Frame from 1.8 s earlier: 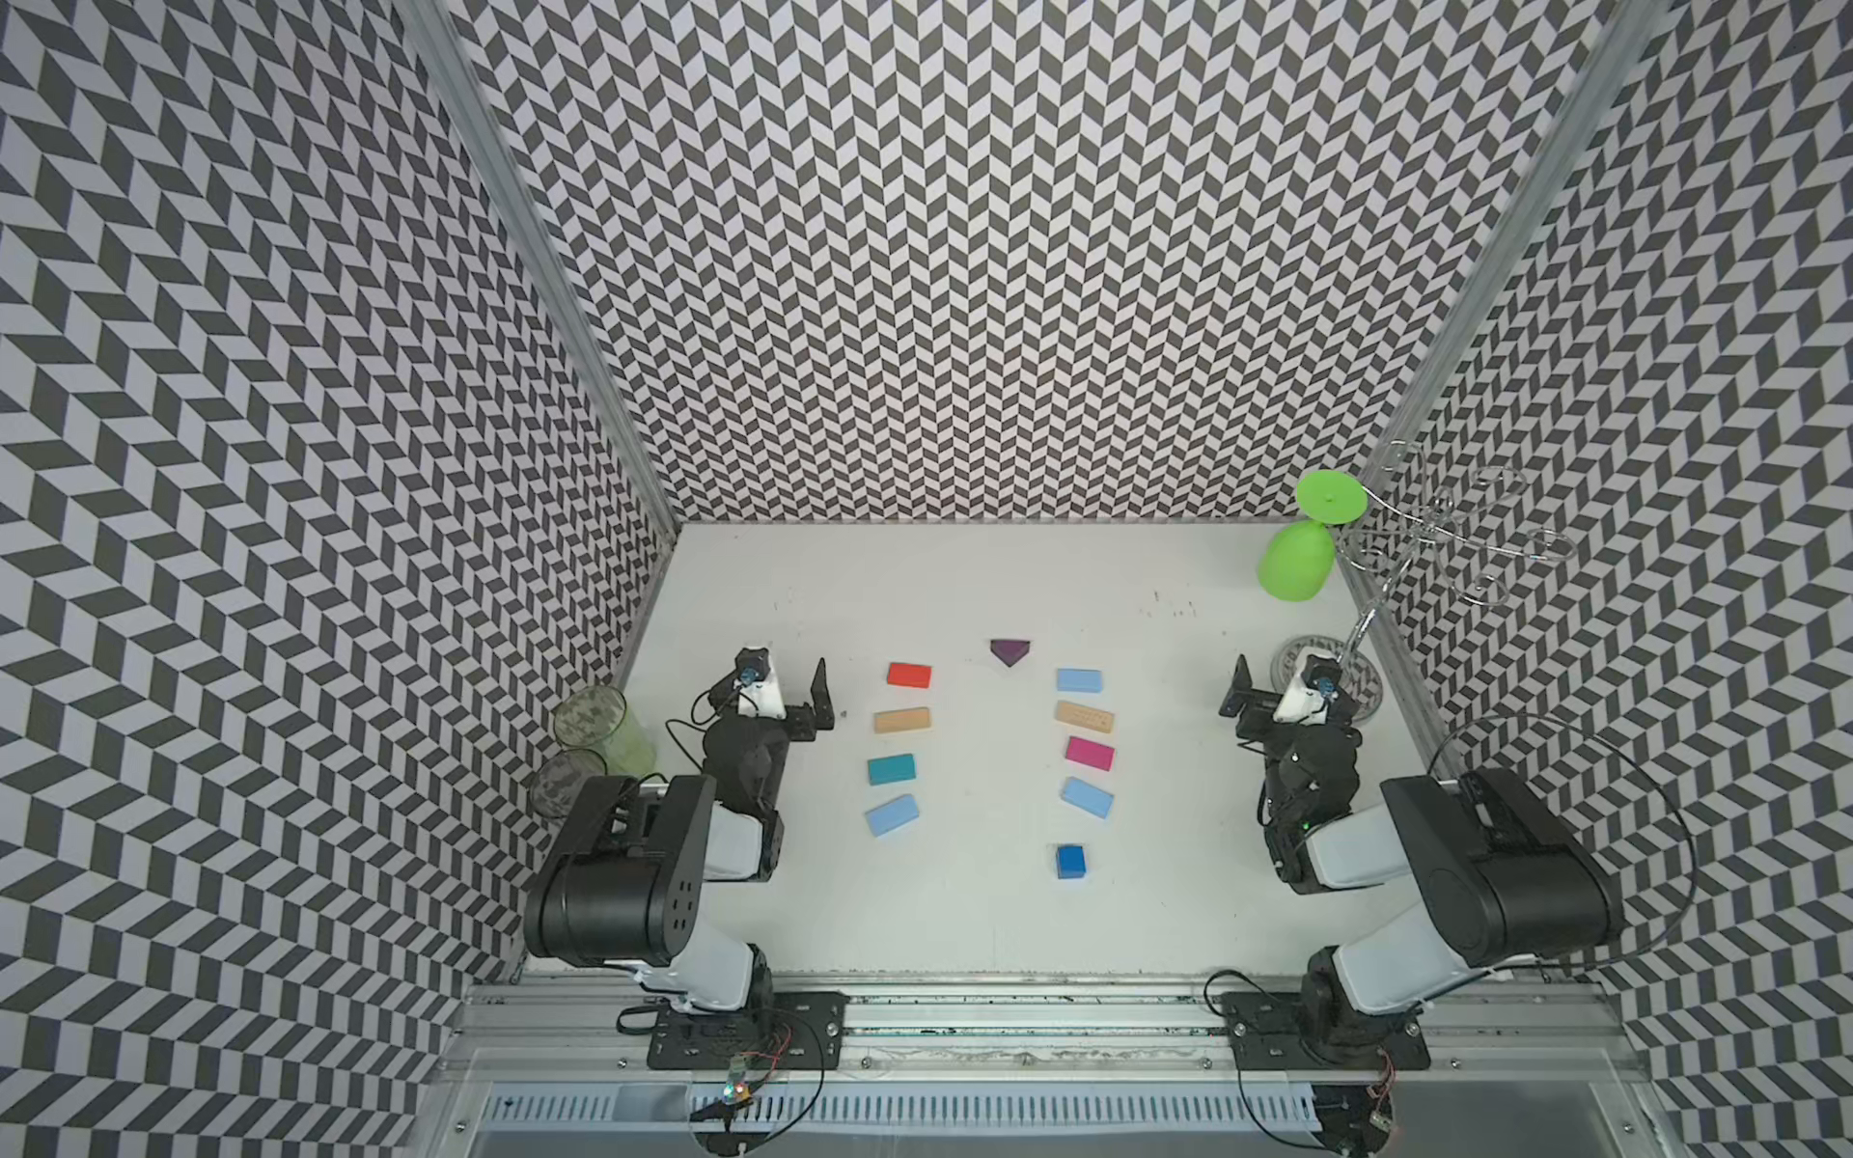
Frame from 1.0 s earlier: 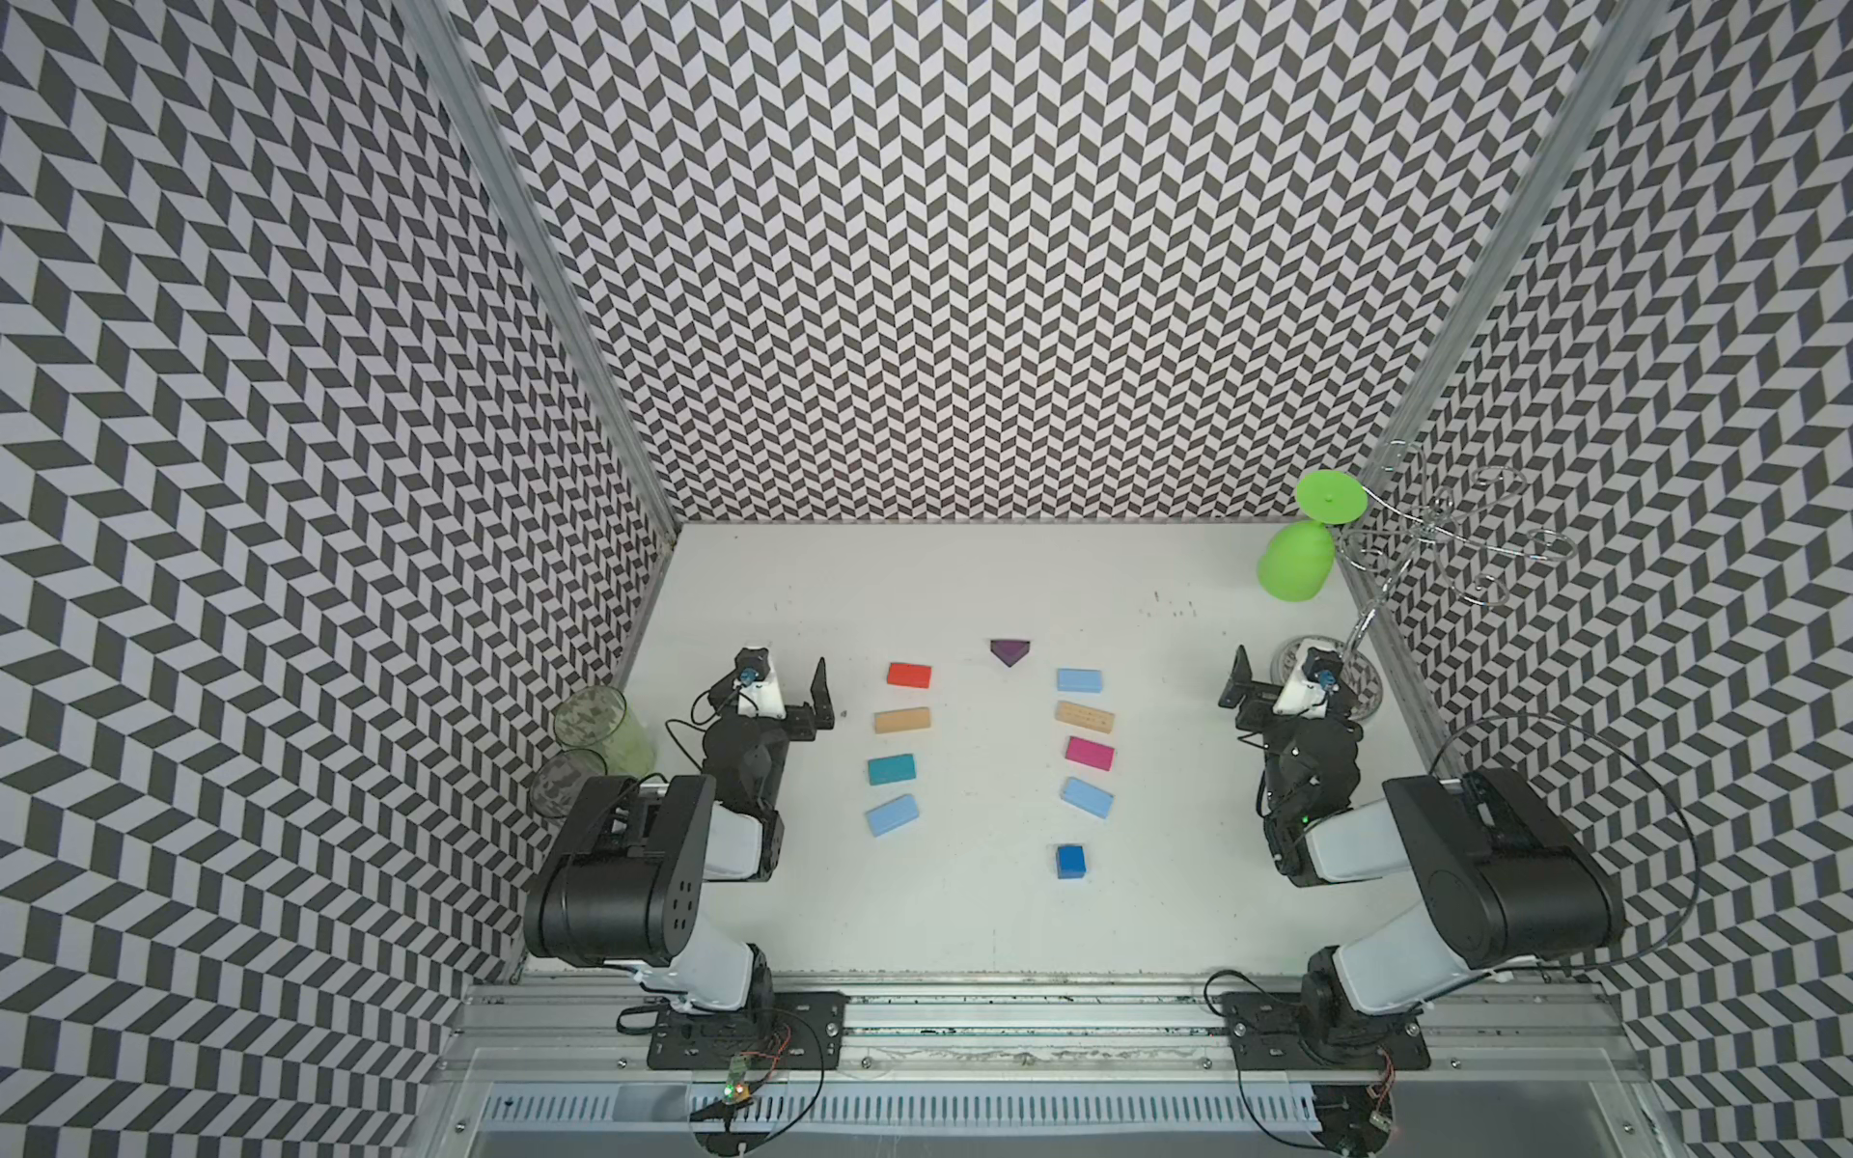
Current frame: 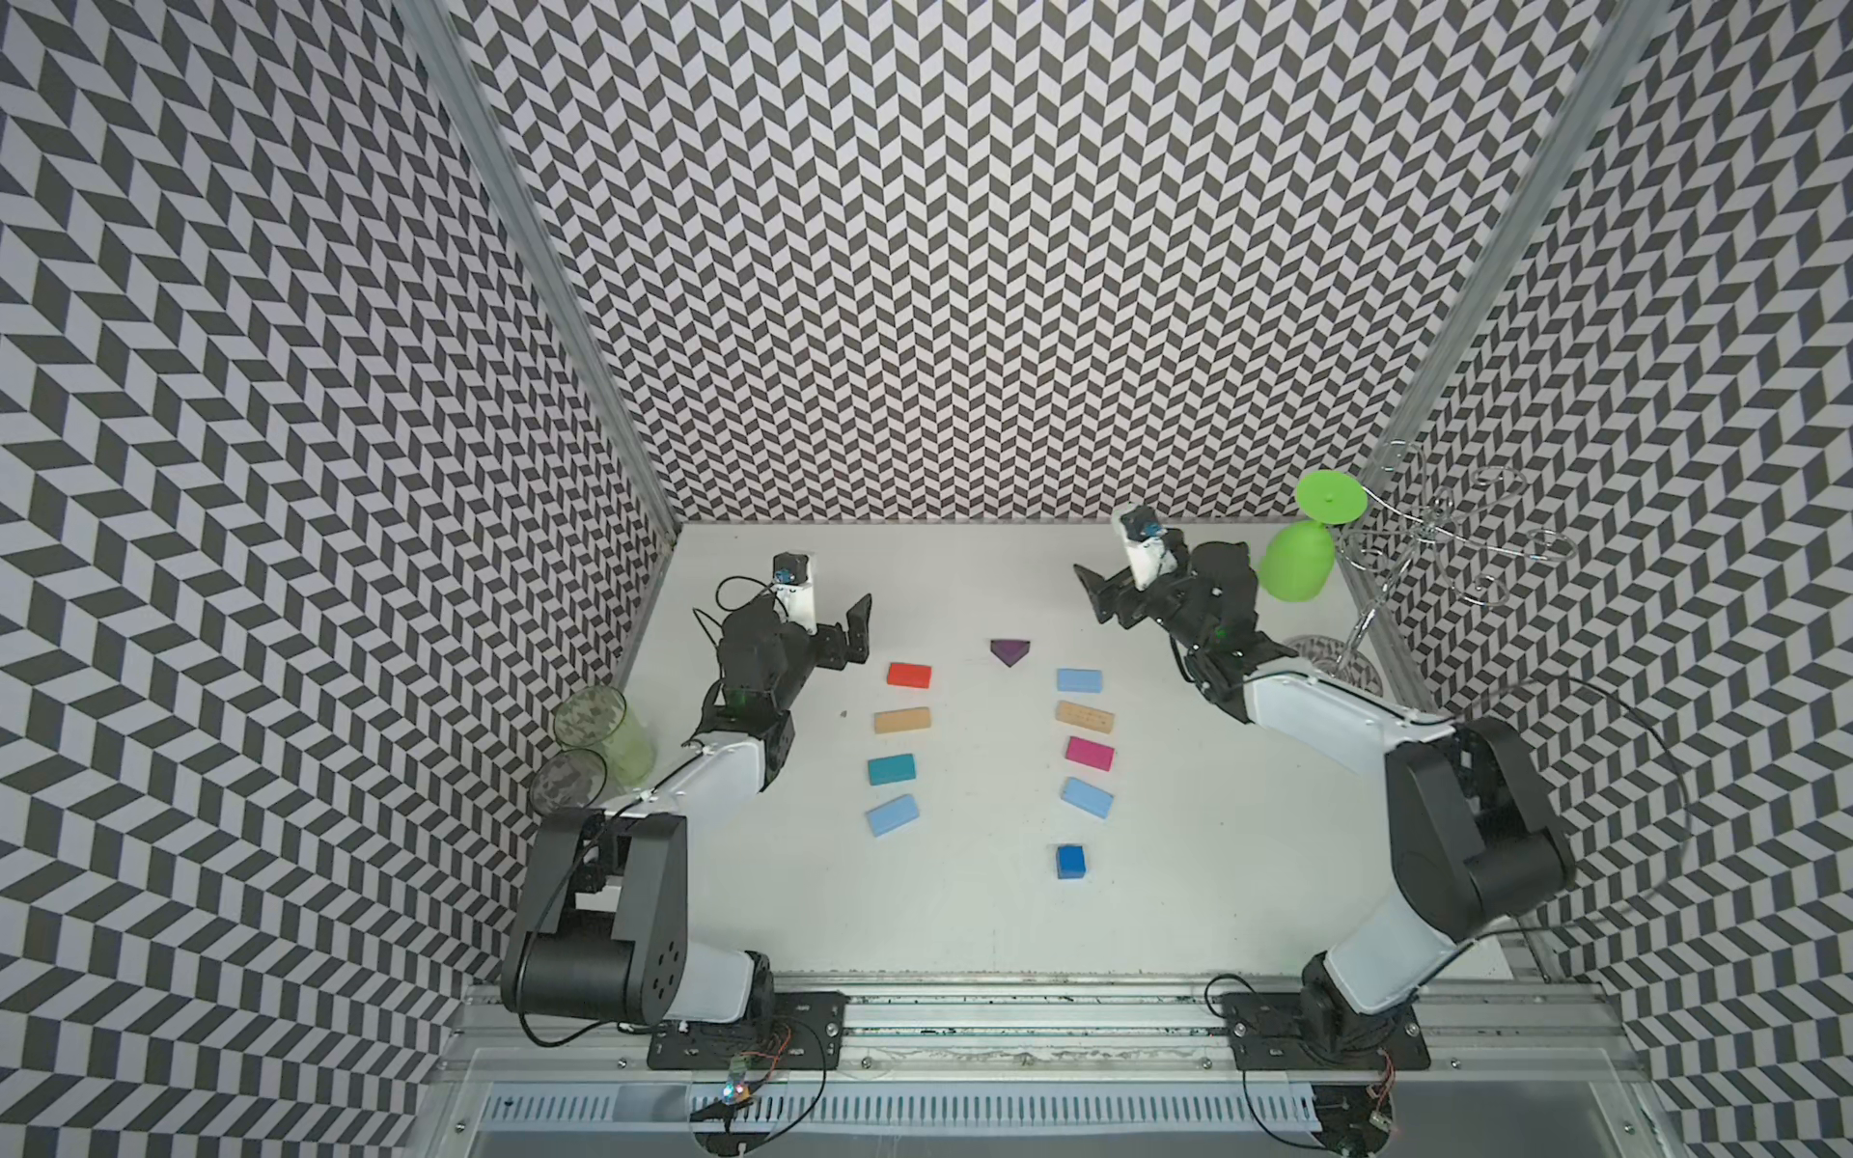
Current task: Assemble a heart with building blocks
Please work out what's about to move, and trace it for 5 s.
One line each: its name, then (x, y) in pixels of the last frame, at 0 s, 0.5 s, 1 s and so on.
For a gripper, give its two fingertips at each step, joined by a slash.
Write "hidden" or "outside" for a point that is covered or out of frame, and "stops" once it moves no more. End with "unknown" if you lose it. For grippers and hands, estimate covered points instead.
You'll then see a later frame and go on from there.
robot's left gripper: (802, 588)/(869, 598) (852, 647)/(915, 663) (849, 665)/(912, 679) (849, 666)/(912, 680) (847, 670)/(910, 684) (847, 672)/(910, 685) (846, 676)/(909, 690) (844, 678)/(908, 692) (862, 656)/(924, 669) (895, 660)/(949, 673) (894, 673)/(949, 686)
robot's right gripper: (1076, 567)/(1129, 532) (994, 634)/(1022, 600) (990, 652)/(1014, 624) (997, 657)/(1012, 638) (994, 661)/(1007, 644) (984, 666)/(1000, 651) (983, 666)/(1002, 649) (974, 675)/(1015, 639) (1008, 585)/(1069, 564) (1053, 654)/(1116, 648) (1058, 660)/(1114, 659)

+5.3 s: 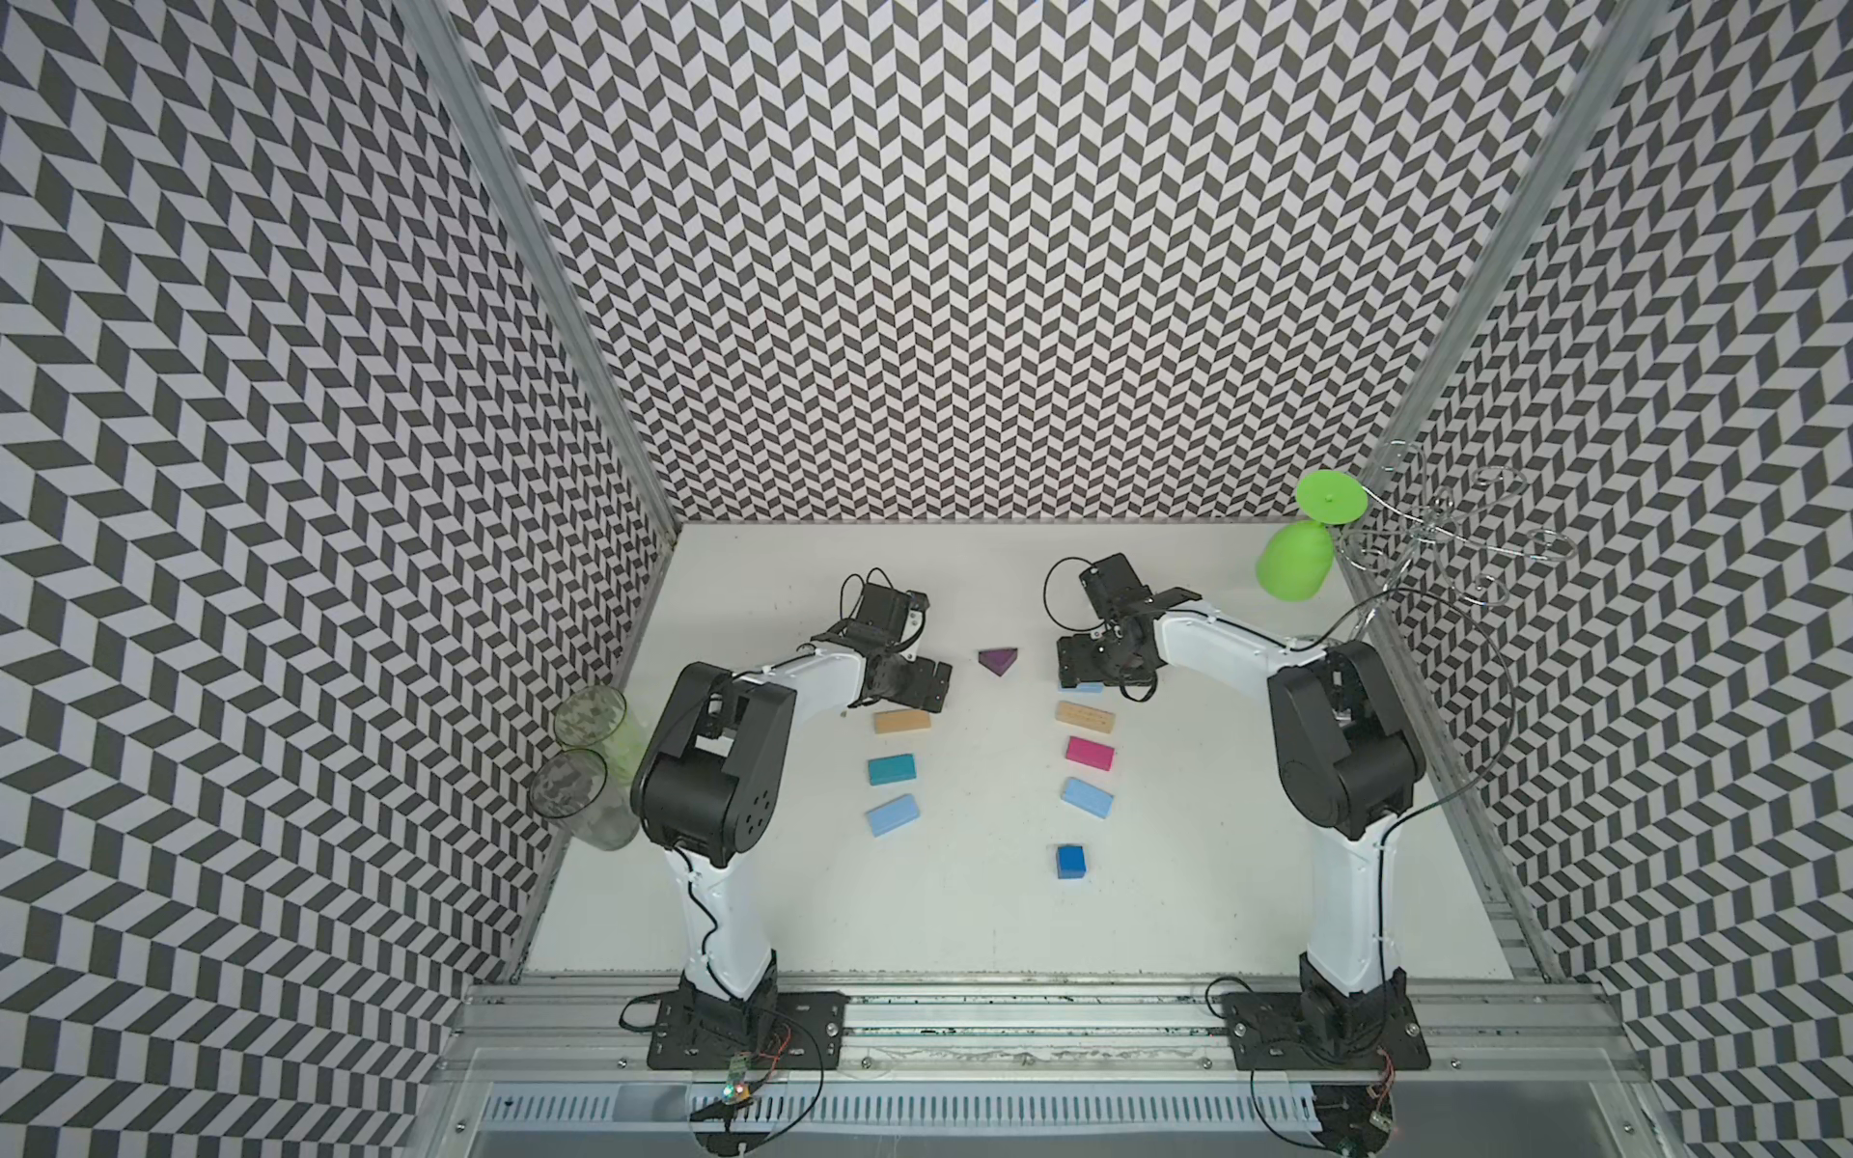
robot's left gripper: (893, 675)/(949, 689) (891, 675)/(946, 690) (896, 679)/(943, 693) (891, 682)/(941, 698) (901, 662)/(955, 671) (901, 675)/(951, 682) (909, 675)/(946, 683) (950, 674)/(982, 695) (963, 663)/(993, 685) stops
robot's right gripper: (1062, 674)/(1115, 673) (1056, 682)/(1106, 681) (1063, 684)/(1098, 683) (1072, 683)/(1108, 679) (1076, 687)/(1112, 682) (1079, 688)/(1115, 683) (1087, 686)/(1123, 681) stops

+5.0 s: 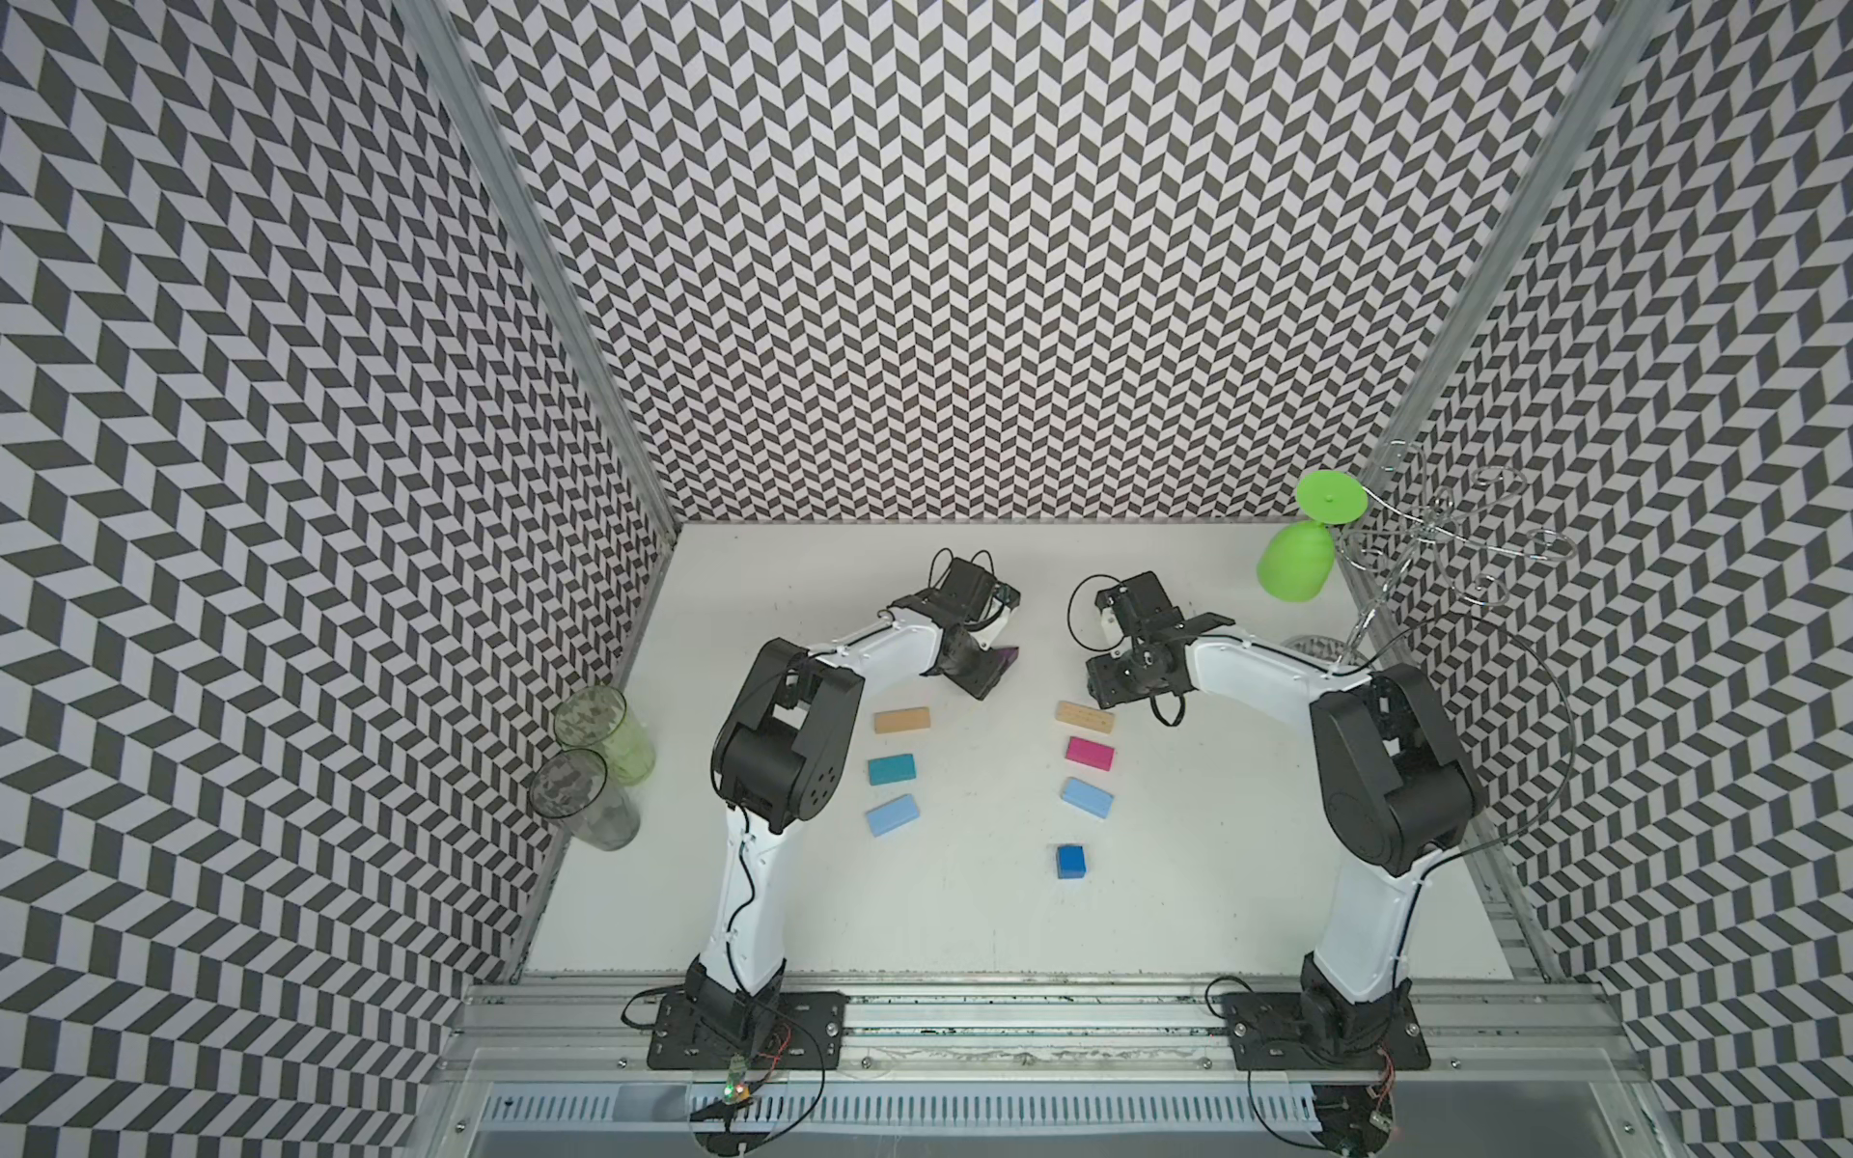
robot's left gripper: (964, 657)/(995, 679) (959, 655)/(990, 677) (960, 655)/(990, 677) (952, 649)/(1001, 683) (950, 611)/(1003, 644) (895, 672)/(953, 699) stops
robot's right gripper: (1094, 688)/(1128, 678) (1093, 688)/(1128, 678) (1093, 688)/(1128, 678) (1093, 688)/(1128, 679) (1085, 687)/(1118, 674) (1037, 675)/(1061, 651) (1031, 679)/(1053, 653) stops

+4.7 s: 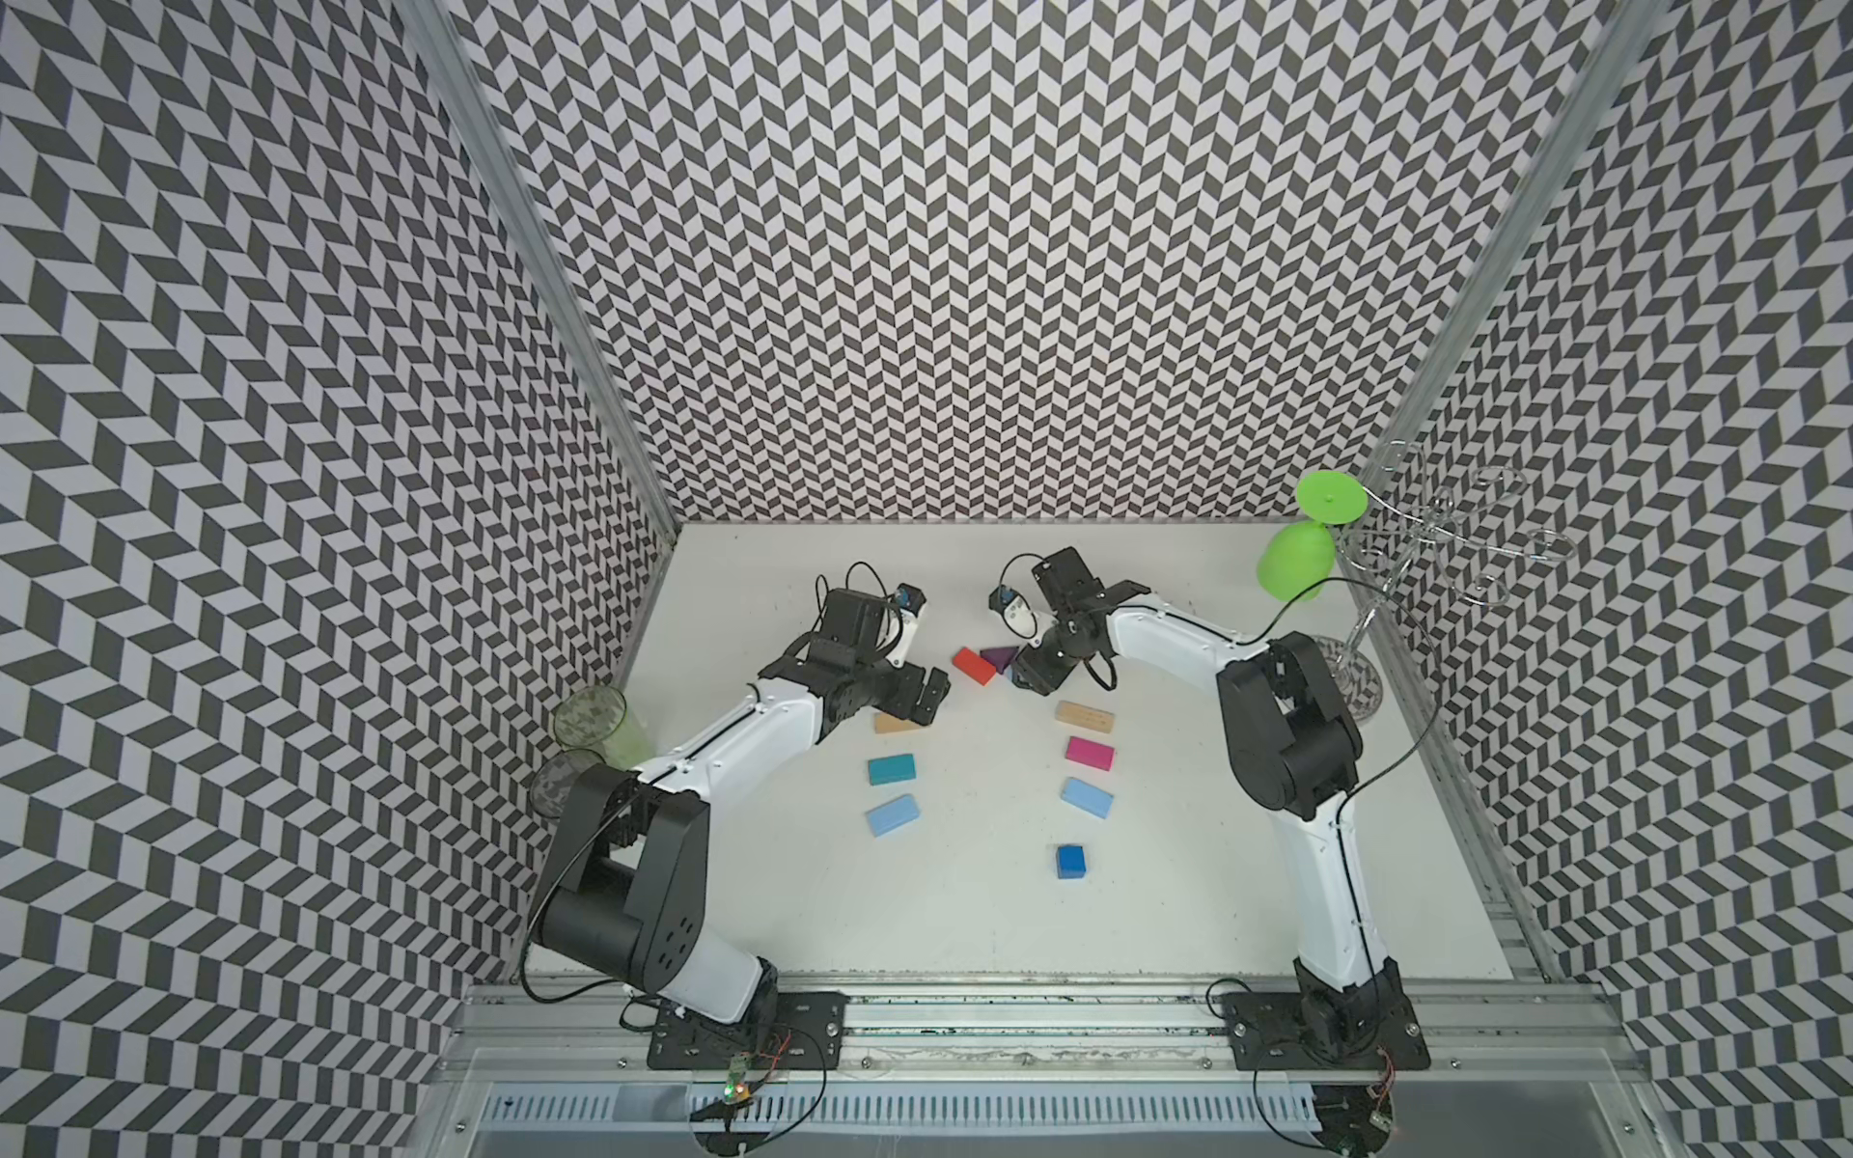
robot's left gripper: (890, 662)/(949, 688) (890, 662)/(949, 688) (889, 662)/(948, 688) (887, 662)/(946, 687) (885, 663)/(944, 687) (883, 662)/(943, 686) (882, 665)/(942, 690) (882, 664)/(941, 688) (882, 664)/(941, 688) (879, 671)/(942, 679) (891, 702)/(946, 669)
robot's right gripper: (1021, 678)/(1041, 654) (1021, 675)/(1042, 651) (1022, 675)/(1044, 650) (1025, 679)/(1063, 641) (1025, 677)/(1055, 645) (1026, 673)/(1048, 649) (1021, 673)/(1043, 650) (1017, 675)/(1039, 652) (1006, 684)/(1042, 646) (1029, 701)/(1064, 658) (1074, 712)/(1101, 667)

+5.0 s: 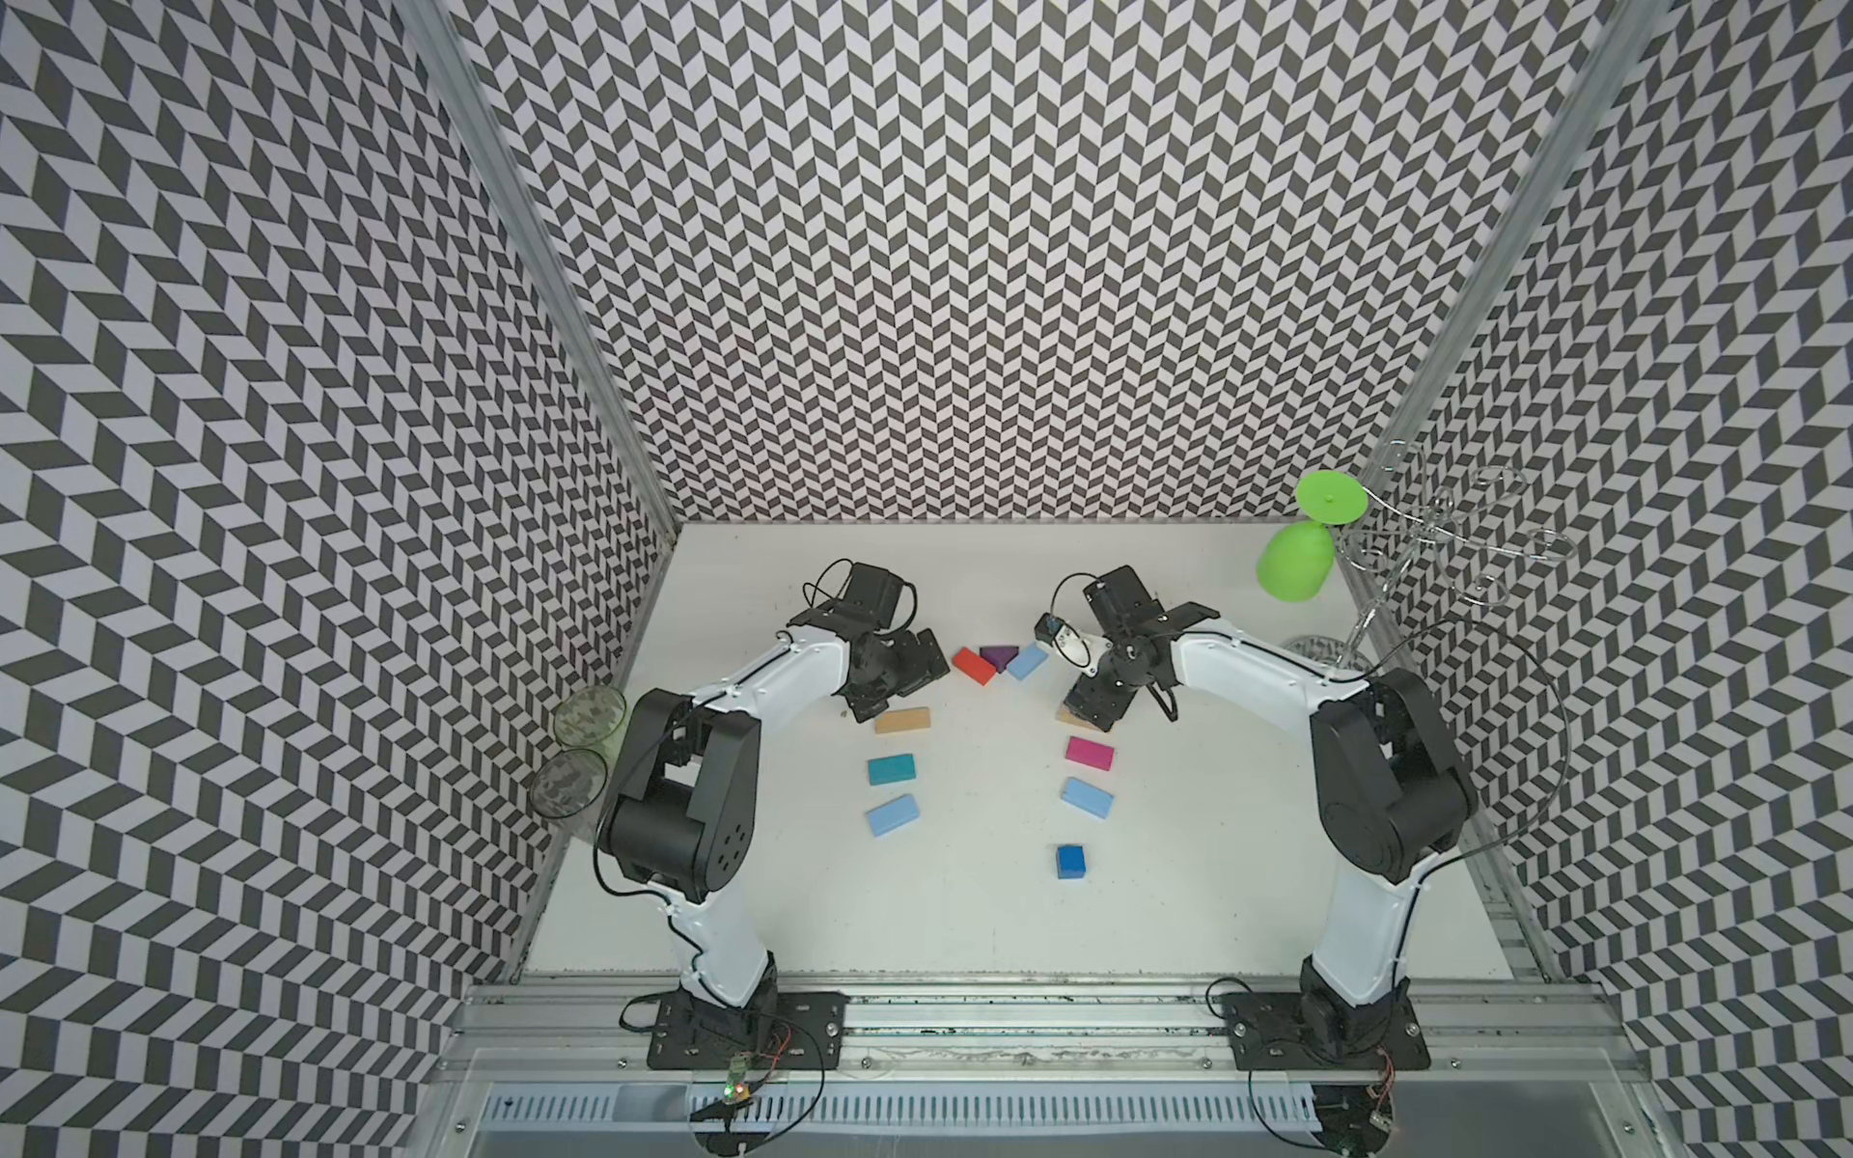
tan wooden block: (900, 718) (900, 718) (902, 717) (903, 715) (902, 712) (900, 706) (900, 696) (906, 687) (915, 686) (929, 692) (935, 690)
robot's left gripper: (891, 702)/(946, 669) (895, 748)/(941, 696) (910, 738)/(941, 696) (921, 727)/(933, 712) (900, 736)/(926, 706) (897, 720)/(923, 689) (892, 707)/(904, 695) (902, 687)/(919, 687) (911, 683)/(927, 688) (928, 694)/(942, 701) (929, 694)/(943, 702)
robot's right gripper: (1074, 712)/(1101, 667) (1078, 718)/(1098, 676) (1078, 726)/(1096, 691) (1075, 727)/(1083, 711) (1073, 735)/(1082, 720) (1072, 737)/(1081, 722) (1068, 737)/(1076, 724) (1085, 723)/(1092, 712) (1083, 702)/(1090, 691) stops

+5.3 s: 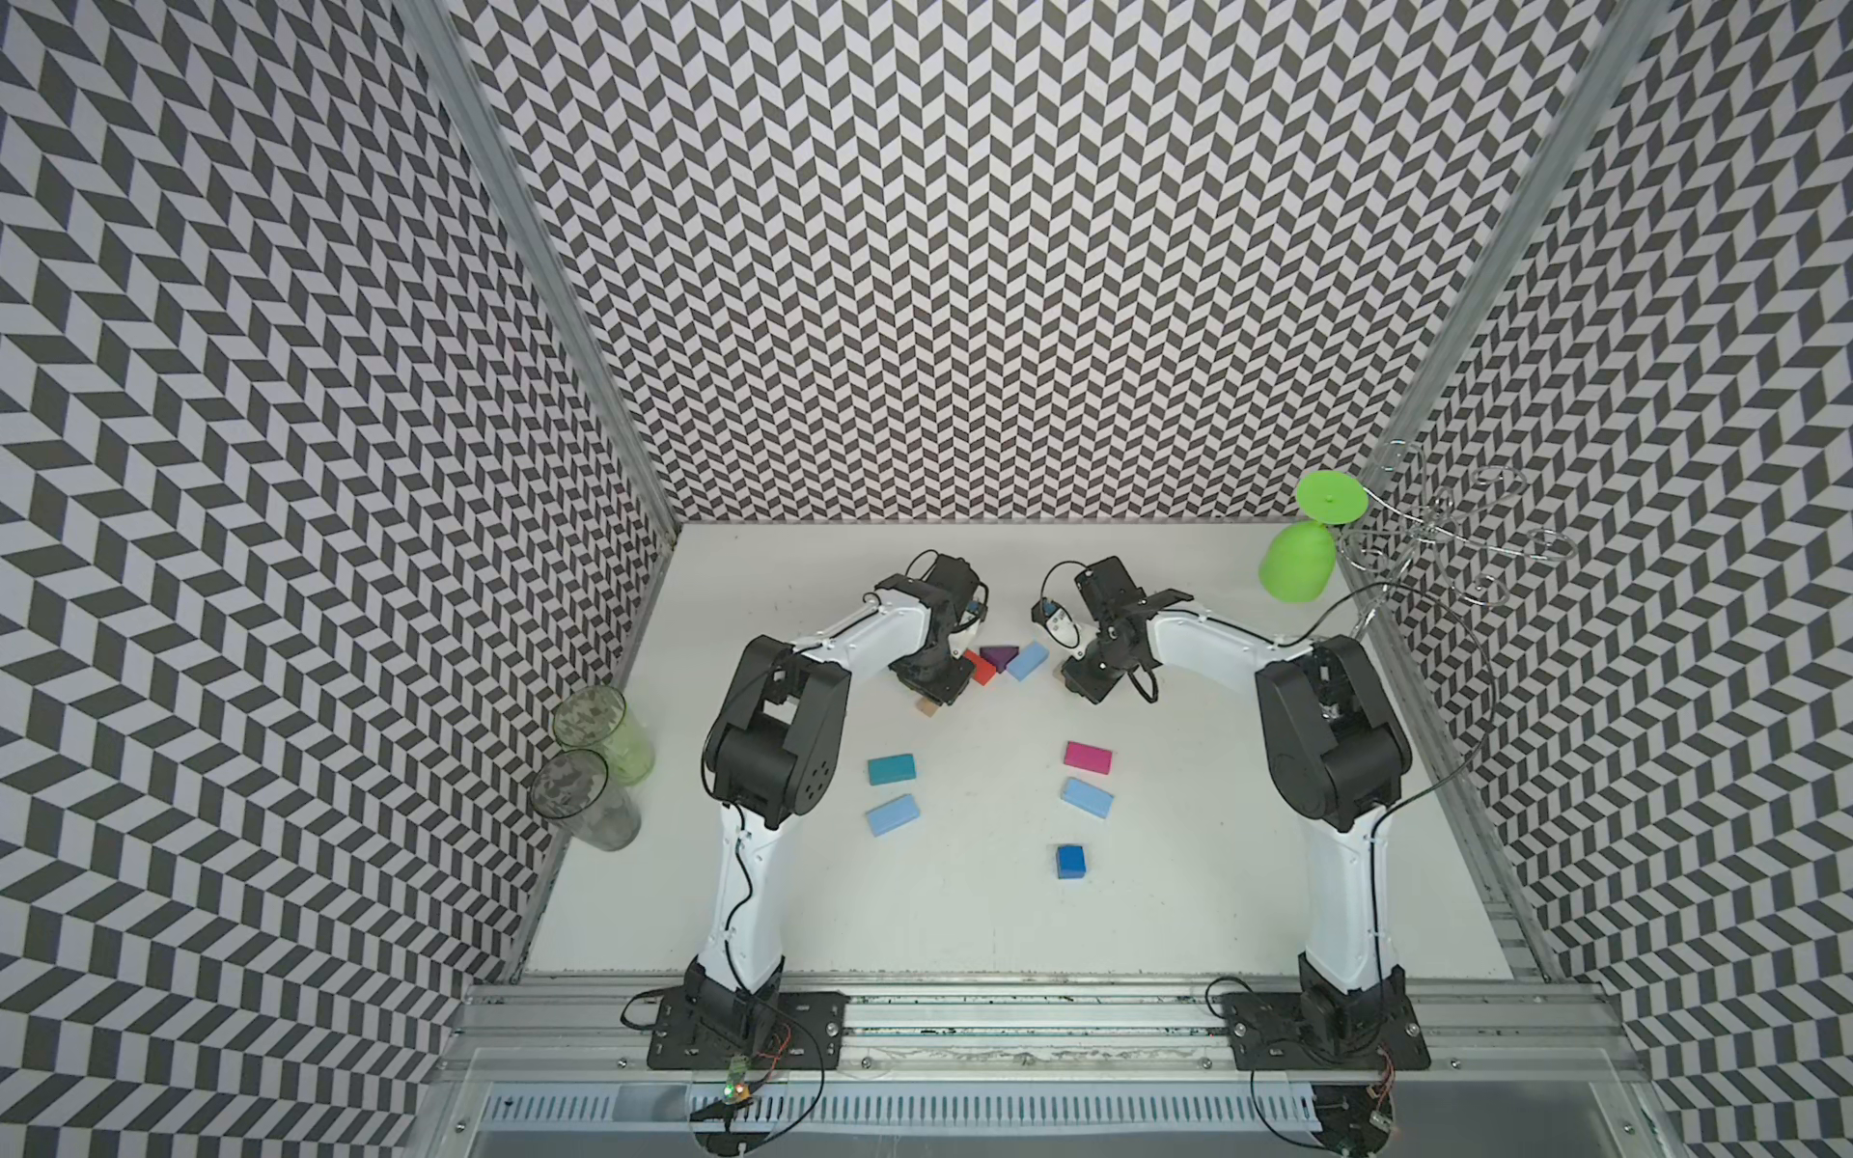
robot's left gripper: (935, 690)/(949, 698) (938, 688)/(952, 697) (939, 685)/(953, 694) (937, 684)/(951, 692) (937, 684)/(951, 692) (938, 681)/(951, 689) (938, 681)/(951, 689) (929, 679)/(957, 697) (922, 655)/(957, 675) (887, 711)/(933, 690) (883, 787)/(915, 743)
robot's right gripper: (1071, 685)/(1079, 675) (1066, 682)/(1075, 673) (1065, 683)/(1073, 673) (1063, 683)/(1072, 673) (1059, 678)/(1067, 669) (1057, 678)/(1065, 668) (1056, 678)/(1065, 669) (1047, 686)/(1066, 665) (1041, 699)/(1078, 658) (1085, 742)/(1119, 690) (1091, 769)/(1119, 721)

